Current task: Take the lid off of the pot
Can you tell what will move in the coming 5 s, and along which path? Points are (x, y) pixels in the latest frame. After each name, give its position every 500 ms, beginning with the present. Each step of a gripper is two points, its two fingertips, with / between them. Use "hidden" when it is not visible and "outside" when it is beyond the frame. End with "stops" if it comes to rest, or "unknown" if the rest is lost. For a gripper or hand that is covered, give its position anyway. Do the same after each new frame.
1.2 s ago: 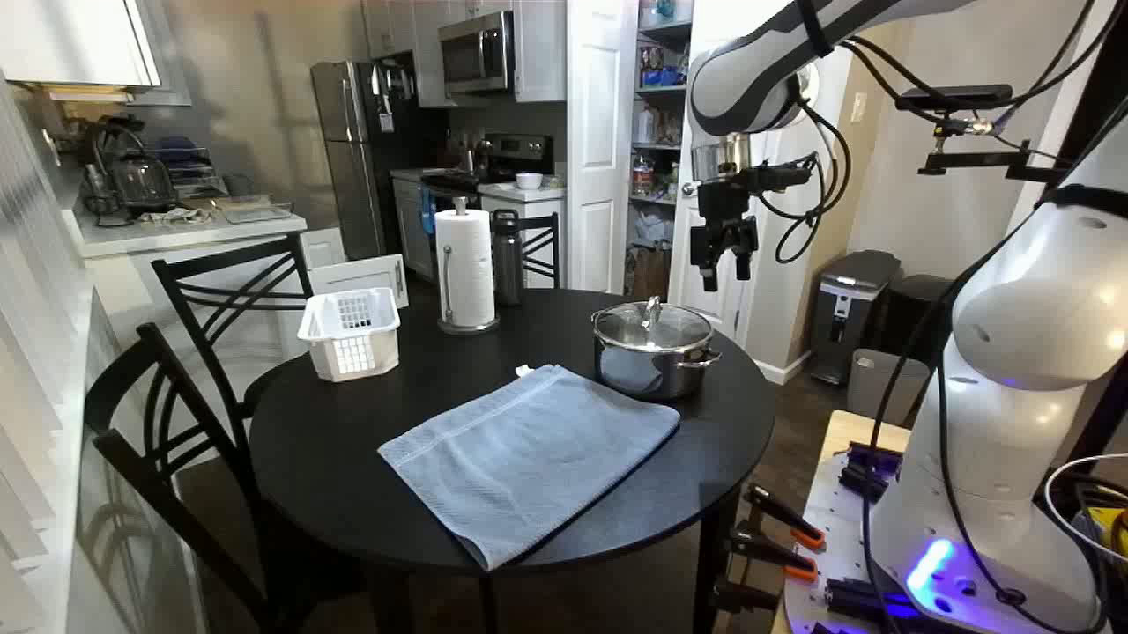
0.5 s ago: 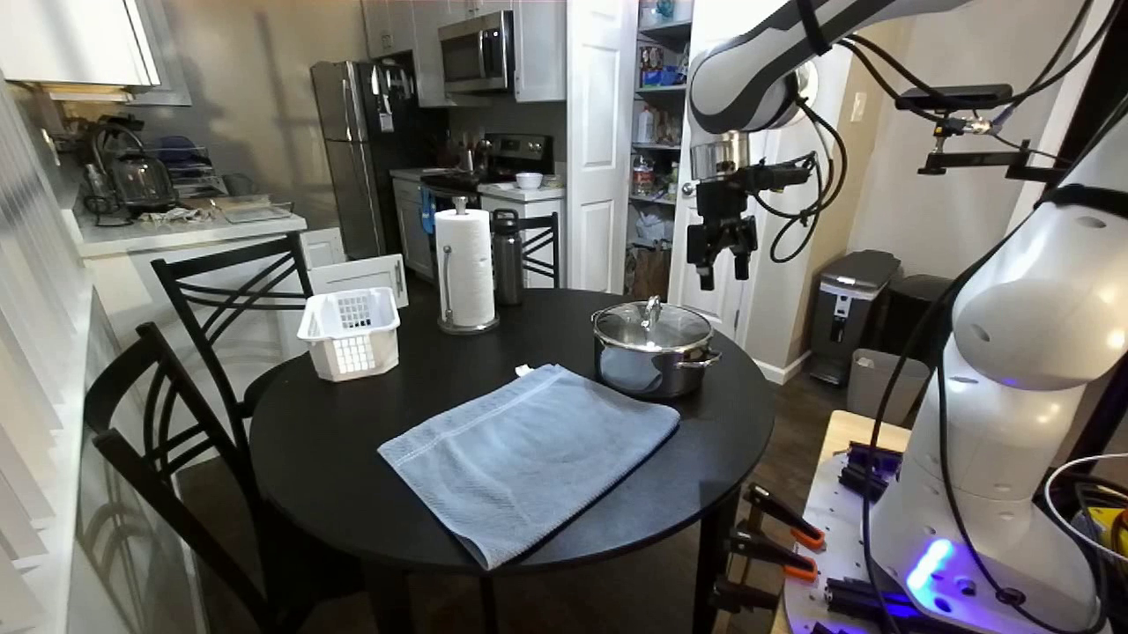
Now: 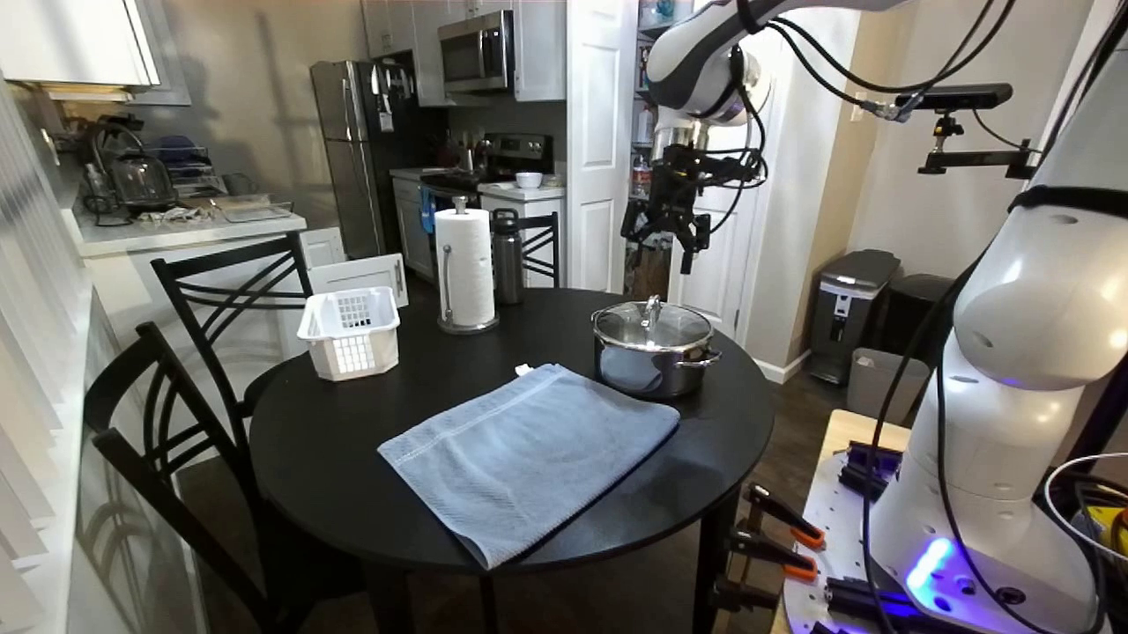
gripper: (685, 275)/(639, 269) (657, 283)/(613, 268) (640, 276)/(605, 255) (647, 267)/(619, 243) (664, 301)/(634, 283) (666, 300)/(635, 283) (670, 308)/(635, 295) (679, 290)/(642, 282) (677, 298)/(637, 293) (672, 308)/(640, 304) (664, 308)/(652, 306)

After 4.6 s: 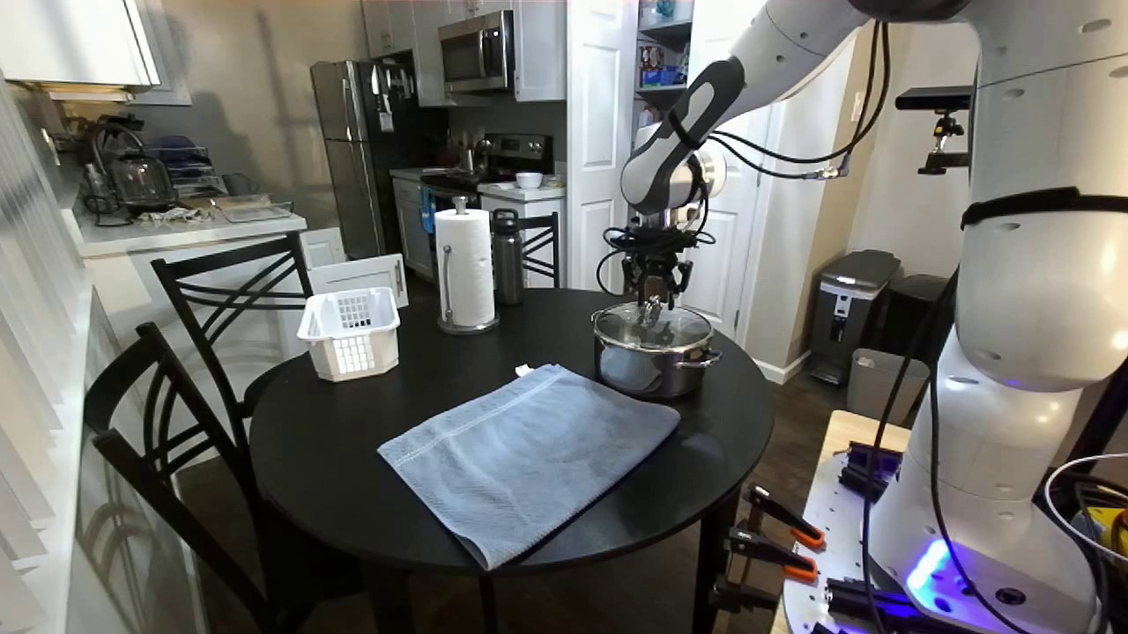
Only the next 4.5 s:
glass pot lid: (652, 324) (654, 325) (642, 324) (609, 319) (576, 313) (537, 375) (555, 405) (563, 408) (559, 418) (553, 425)
gripper: (670, 309)/(642, 305) (662, 308)/(653, 307) (661, 307)/(654, 306) (650, 272)/(643, 270) (590, 292)/(582, 289) (548, 352)/(539, 349) (564, 381)/(556, 378) (572, 384)/(564, 382) (568, 392)/(560, 390) (559, 391)/(537, 386)

